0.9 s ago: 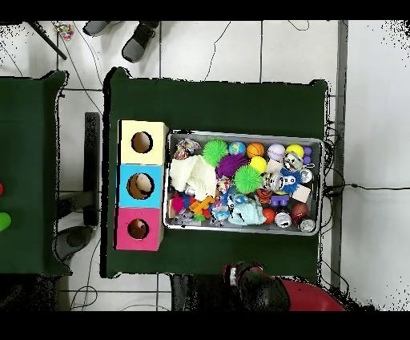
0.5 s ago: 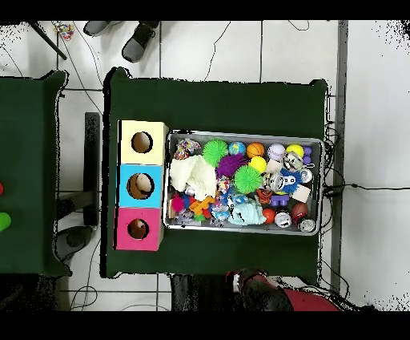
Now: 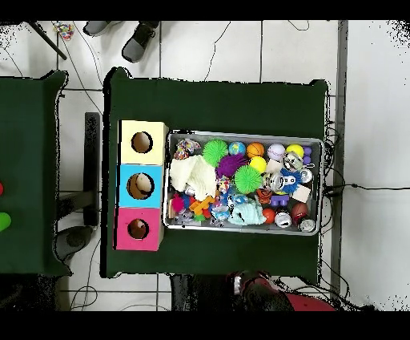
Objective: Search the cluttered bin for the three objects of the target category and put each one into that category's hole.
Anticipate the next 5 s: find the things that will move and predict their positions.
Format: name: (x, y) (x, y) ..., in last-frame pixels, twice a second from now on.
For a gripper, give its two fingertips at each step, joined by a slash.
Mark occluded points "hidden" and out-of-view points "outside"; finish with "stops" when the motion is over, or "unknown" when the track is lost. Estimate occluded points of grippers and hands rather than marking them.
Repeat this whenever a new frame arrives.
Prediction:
gripper: (242, 271)/(242, 271) (240, 255)/(240, 255) (246, 213)/(246, 213) (251, 175)/(251, 175) (257, 151)/(268, 151) (261, 146)/(275, 146) (269, 154)/(282, 155) (262, 164)/(275, 163) (250, 167)/(262, 165) (265, 159)/(277, 159) (261, 153)/(273, 152)

